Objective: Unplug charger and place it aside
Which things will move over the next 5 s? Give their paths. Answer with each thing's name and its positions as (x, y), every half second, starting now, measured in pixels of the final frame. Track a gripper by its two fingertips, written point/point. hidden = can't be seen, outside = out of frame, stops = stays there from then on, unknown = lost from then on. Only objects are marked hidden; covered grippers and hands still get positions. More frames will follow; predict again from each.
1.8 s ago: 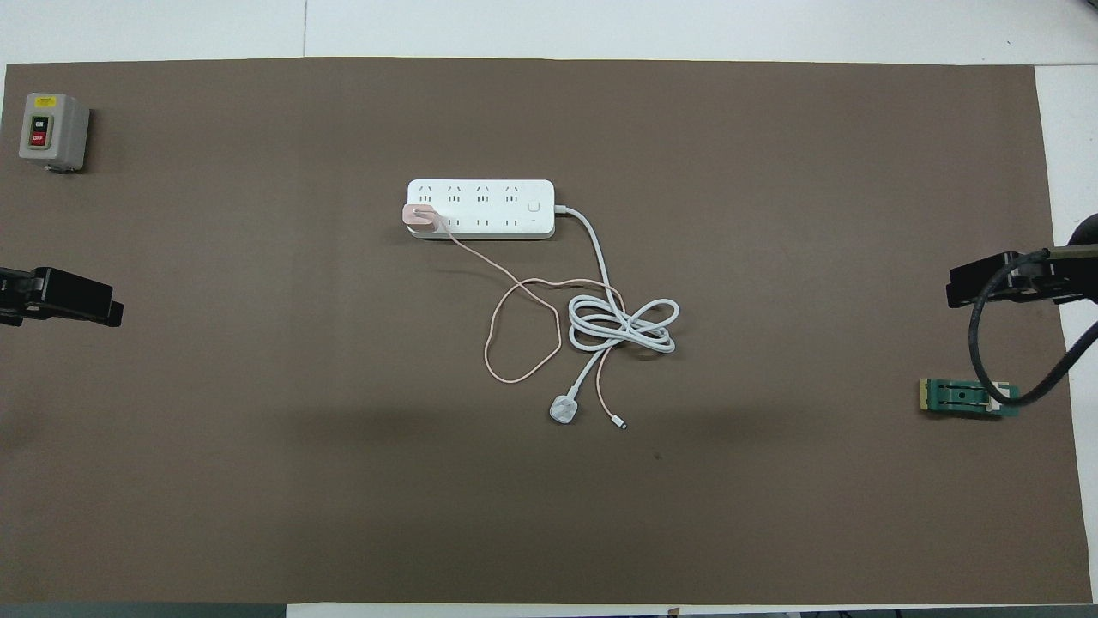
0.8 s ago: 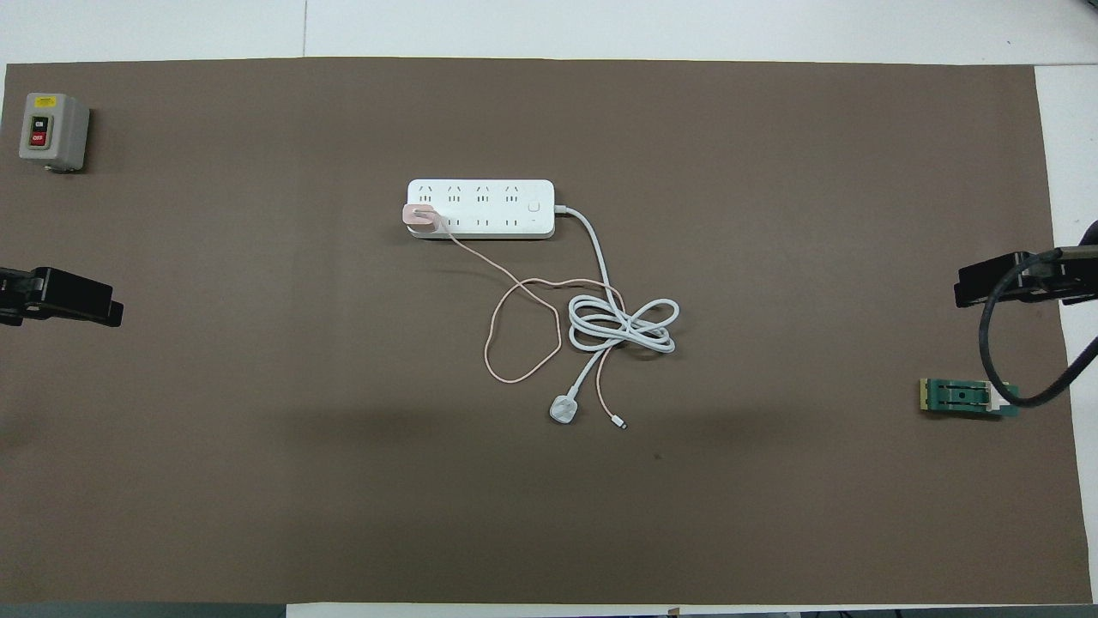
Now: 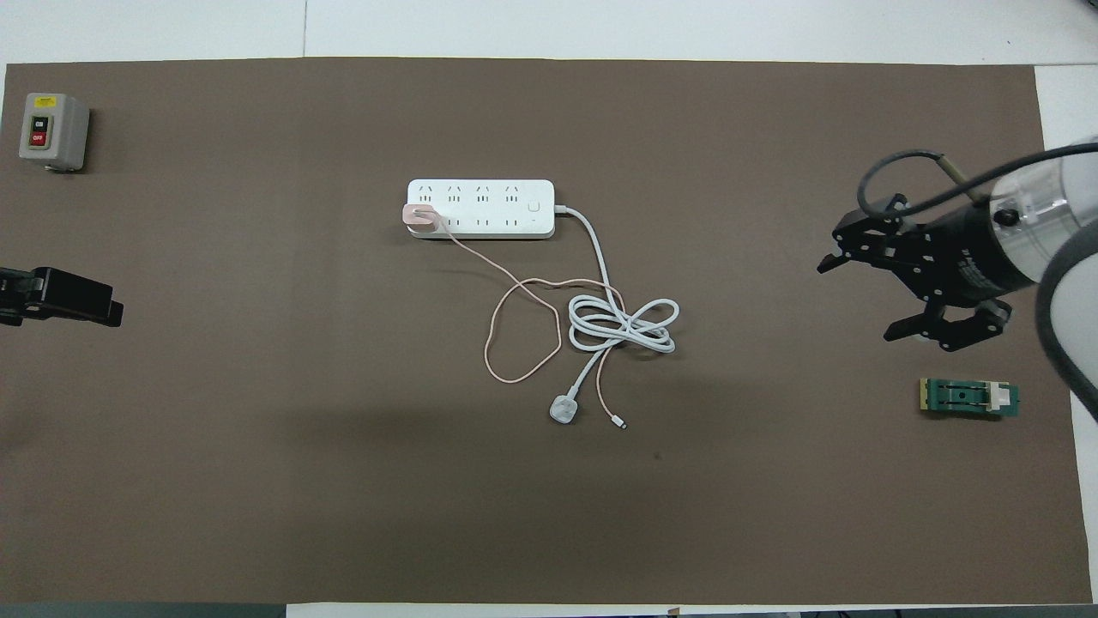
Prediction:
robot's left gripper: (109, 315)/(16, 315) (109, 315)/(16, 315) (146, 280)/(53, 296) (258, 224)/(199, 287) (356, 157)/(338, 226) (386, 144)/(390, 207) (399, 162)/(406, 222) (406, 179)/(412, 239) (412, 188)/(415, 247) (418, 193)/(419, 249) (422, 208)/(422, 228)
robot's right gripper: (891, 328)/(828, 268) (715, 304)/(687, 233) (609, 275)/(601, 207) (552, 262)/(550, 198) (535, 249)/(531, 189) (525, 244)/(520, 186) (519, 248)/(512, 191) (526, 240)/(519, 182) stops

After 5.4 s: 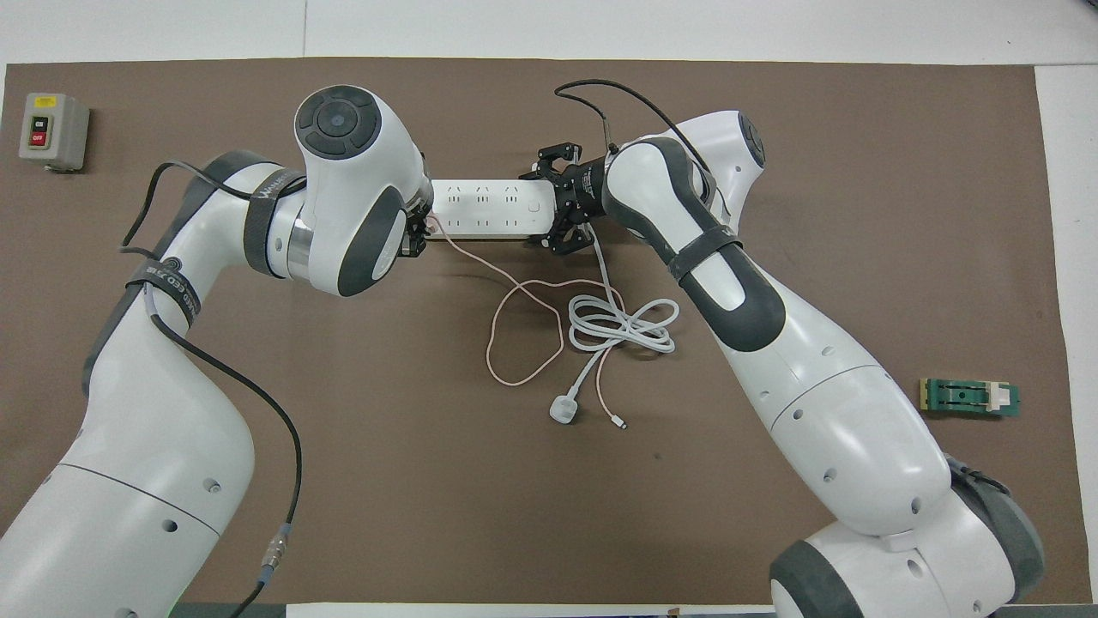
pink charger with cable: (415, 216) (408, 220) (385, 230) (333, 245) (251, 283) (185, 331) (168, 370) (175, 398) stops
robot's left gripper: (423, 208)/(422, 228) (420, 207)/(418, 227) (393, 223)/(387, 244) (361, 231)/(345, 246) (249, 279)/(227, 282) (193, 337)/(174, 338) (169, 353)/(135, 359) (114, 339)/(53, 351) (106, 275)/(37, 284) (78, 268)/outside (53, 315)/outside
robot's right gripper: (530, 237)/(522, 183) (530, 238)/(522, 183) (530, 238)/(522, 183) (530, 239)/(521, 183) (531, 238)/(523, 182) (566, 230)/(554, 172) (631, 216)/(612, 155) (725, 213)/(686, 147) (875, 208)/(802, 168) (1028, 193)/(932, 195) outside/(1009, 276)

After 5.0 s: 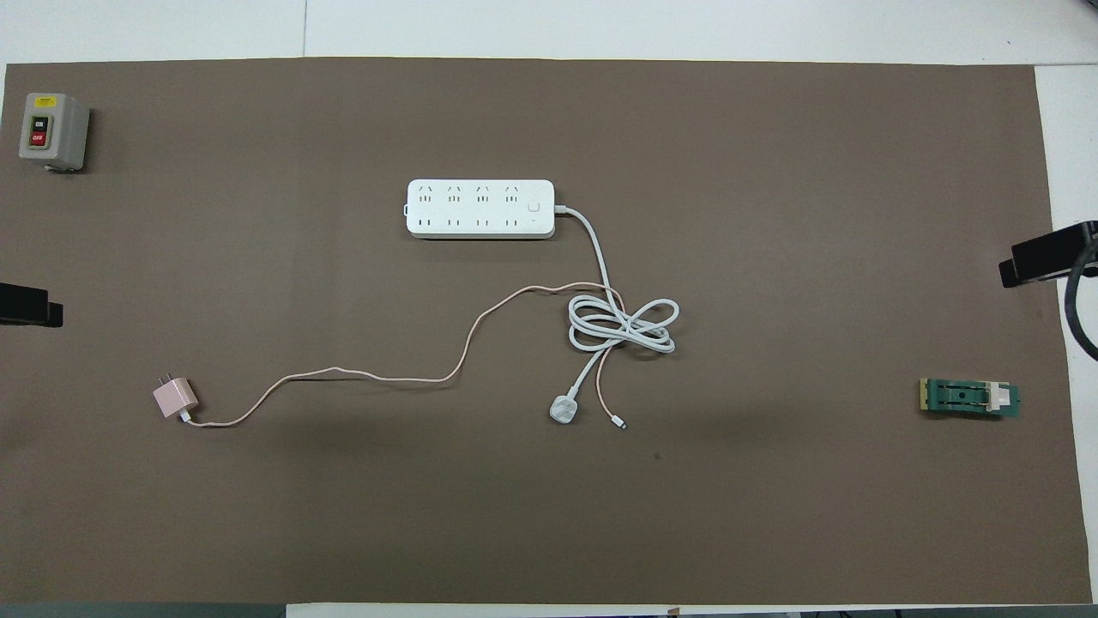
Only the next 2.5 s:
robot's left gripper: (44, 316)/outside (106, 297)/(11, 296) (115, 297)/(20, 296) (126, 299)/(36, 302) (128, 310)/(38, 314) (131, 315)/(41, 319)
robot's right gripper: outside/(1009, 270) outside/(999, 293) stops

